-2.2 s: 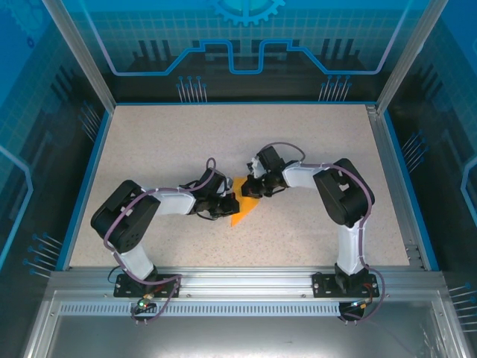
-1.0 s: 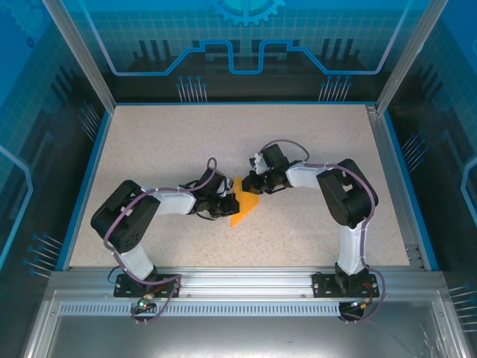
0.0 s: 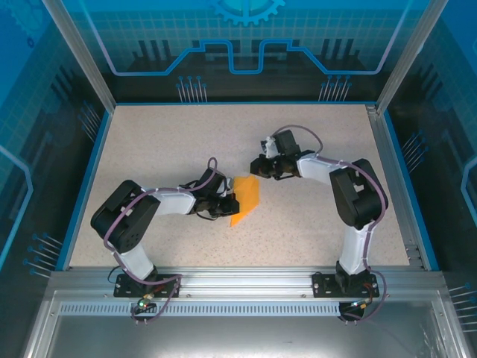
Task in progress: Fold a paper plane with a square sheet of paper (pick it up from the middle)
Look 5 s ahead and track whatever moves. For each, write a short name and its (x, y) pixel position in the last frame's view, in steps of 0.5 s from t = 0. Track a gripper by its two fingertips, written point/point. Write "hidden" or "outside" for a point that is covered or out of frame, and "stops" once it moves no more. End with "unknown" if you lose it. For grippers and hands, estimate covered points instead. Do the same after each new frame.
robot's left gripper: (238, 212)/(238, 212) (238, 212)/(238, 212) (232, 208)/(235, 207) (242, 206)/(244, 205) (235, 219)/(238, 218) (228, 230)/(230, 229) (233, 201)/(238, 199) stops
robot's right gripper: (250, 171)/(251, 172) (244, 193)/(244, 193) (244, 193)/(244, 193) (244, 193)/(244, 193) (244, 193)/(244, 193) (244, 193)/(245, 193) (243, 193)/(244, 193) (245, 192)/(247, 192) (254, 194)/(260, 196) stops

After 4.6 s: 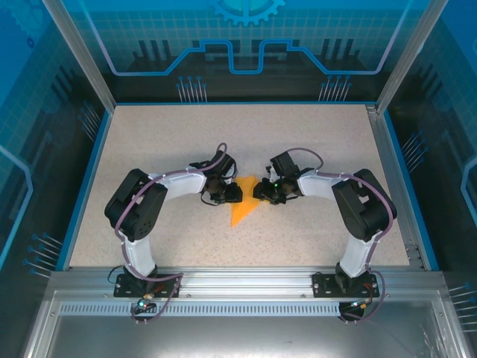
robot's left gripper: (233, 201)/(239, 201) (233, 201)/(239, 201) (233, 201)/(239, 201) (233, 202)/(239, 201) (235, 203)/(241, 202) (235, 203)/(241, 202) (234, 202)/(241, 201) (247, 201)/(250, 200) (244, 220)/(246, 219) stops
robot's right gripper: (255, 197)/(261, 199) (254, 197)/(260, 199) (253, 198)/(259, 201) (257, 199)/(264, 202) (256, 200)/(262, 202) (250, 192)/(251, 193) (249, 192)/(250, 193) (249, 192)/(250, 193) (248, 192)/(250, 193) (244, 191)/(245, 191) (245, 195)/(246, 195)

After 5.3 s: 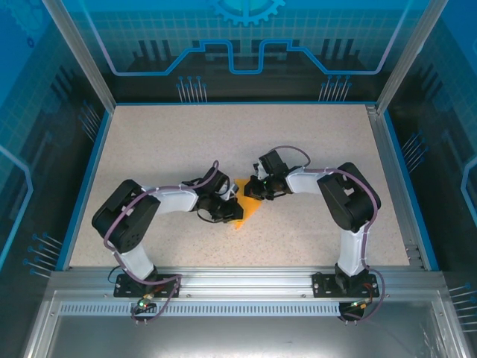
robot's left gripper: (241, 220)/(243, 219) (240, 220)/(242, 219) (237, 226)/(239, 226) (235, 222)/(237, 222) (244, 211)/(244, 210) stops
robot's right gripper: (245, 195)/(246, 195) (245, 195)/(246, 195) (245, 195)/(245, 196) (245, 195)/(245, 196) (244, 195)/(245, 195) (246, 191)/(247, 192) (244, 192)/(244, 192) (245, 190)/(245, 190) (251, 178)/(252, 179) (248, 185)/(248, 185) (253, 179)/(253, 180)

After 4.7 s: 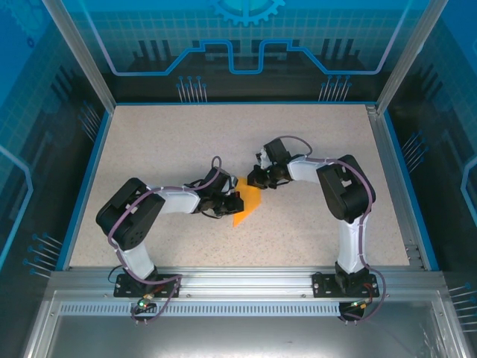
robot's left gripper: (242, 210)/(242, 210) (242, 209)/(242, 209) (242, 209)/(242, 209) (242, 209)/(242, 209) (242, 210)/(242, 210) (241, 211)/(241, 211) (239, 212)/(242, 211) (231, 196)/(238, 195) (232, 195)/(240, 193) (232, 199)/(238, 198) (232, 199)/(236, 199)
robot's right gripper: (249, 184)/(249, 184) (258, 173)/(259, 174) (252, 173)/(253, 173) (251, 183)/(253, 184) (265, 175)/(269, 176) (266, 192)/(271, 194) (264, 198)/(271, 201) (258, 201)/(265, 204) (255, 202)/(262, 205) (254, 201)/(261, 205) (249, 198)/(256, 203)

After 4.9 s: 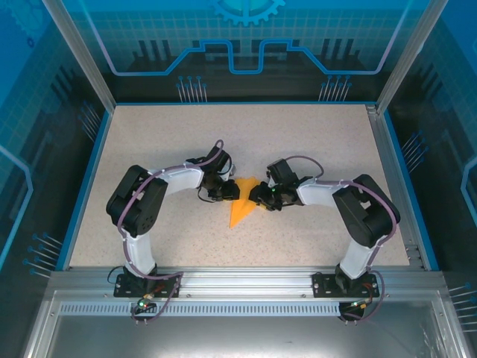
robot's right gripper: (250, 199)/(257, 203) (252, 198)/(261, 202) (253, 199)/(260, 203) (251, 198)/(259, 203) (245, 196)/(254, 201) (241, 198)/(250, 204) (242, 195)/(249, 200) (243, 196)/(249, 201) (243, 196)/(249, 200) stops

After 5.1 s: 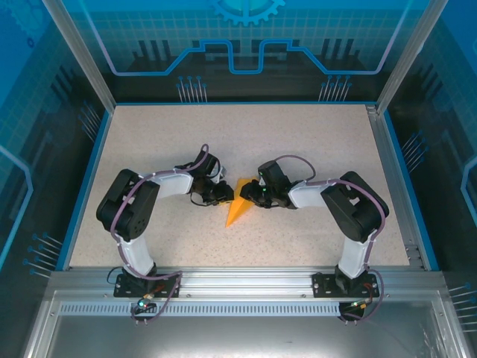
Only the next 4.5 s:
orange folded paper: (243, 198) (242, 197) (241, 196) (243, 196) (254, 191) (270, 183) (255, 201) (248, 206) stops
robot's left gripper: (229, 201)/(233, 200) (229, 201)/(233, 200) (229, 201)/(233, 200) (228, 199)/(233, 197) (225, 191)/(232, 188) (205, 187)/(213, 184) (188, 190)/(198, 185) (192, 192)/(203, 187) (213, 201)/(223, 196) (218, 202)/(229, 196)
robot's right gripper: (242, 195)/(247, 198) (241, 193)/(245, 196) (241, 194)/(242, 195) (243, 195)/(244, 196) (249, 191)/(250, 191) (274, 169)/(276, 168) (250, 198)/(256, 193) (245, 191)/(255, 190) (255, 209)/(258, 209) (257, 208)/(260, 210)

